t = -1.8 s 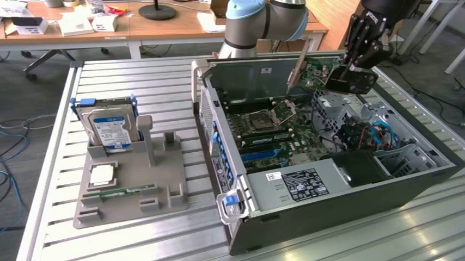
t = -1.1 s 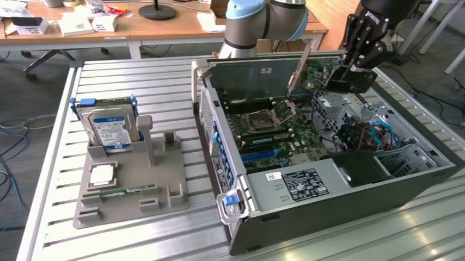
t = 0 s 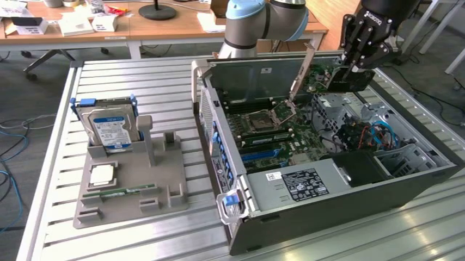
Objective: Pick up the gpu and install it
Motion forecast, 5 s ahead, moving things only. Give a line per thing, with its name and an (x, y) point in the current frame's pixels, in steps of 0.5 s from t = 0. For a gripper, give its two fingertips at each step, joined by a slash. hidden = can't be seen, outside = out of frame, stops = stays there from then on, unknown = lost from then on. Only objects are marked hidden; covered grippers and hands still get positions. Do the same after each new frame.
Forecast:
graphics card: (335, 76) (335, 77) (335, 77) (335, 78) (332, 79) (329, 80) (325, 81) (322, 83) stops
gripper: (343, 73)/(347, 78) (343, 73)/(348, 78) (342, 74)/(348, 79) (342, 74)/(348, 79) (340, 75)/(346, 80) (336, 76)/(342, 81) (335, 77)/(340, 82) (331, 78)/(336, 84) stops

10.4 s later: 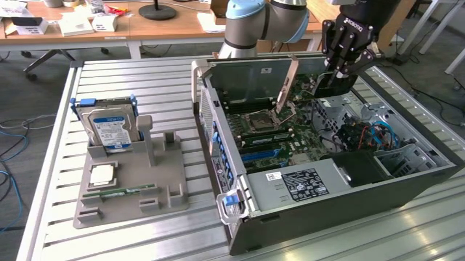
graphics card: (318, 83) (318, 83) (318, 84) (316, 84) (315, 85) (312, 85) (312, 85) (311, 85) stops
gripper: (327, 79)/(332, 84) (327, 79)/(332, 84) (327, 79)/(332, 84) (325, 79)/(330, 84) (324, 79)/(328, 84) (322, 79)/(326, 85) (321, 79)/(326, 85) (321, 79)/(326, 85) (321, 81)/(325, 86) stops

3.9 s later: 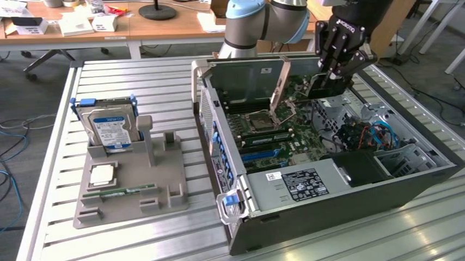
graphics card: (311, 86) (310, 87) (310, 88) (309, 89) (309, 89) (309, 89) (308, 90) (307, 93) (306, 96) stops
gripper: (321, 80)/(326, 85) (319, 83)/(324, 88) (319, 84)/(324, 89) (319, 84)/(324, 89) (318, 84)/(323, 89) (318, 84)/(323, 89) (318, 85)/(323, 90) (317, 88)/(321, 93) stops

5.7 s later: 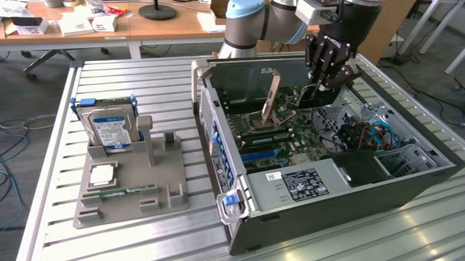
graphics card: (302, 96) (301, 96) (299, 100) (298, 102) (298, 103) (297, 104) stops
gripper: (311, 91)/(316, 96) (310, 92)/(314, 97) (309, 94)/(313, 100) (308, 96)/(312, 101) (307, 97)/(312, 102) (307, 98)/(311, 103) stops

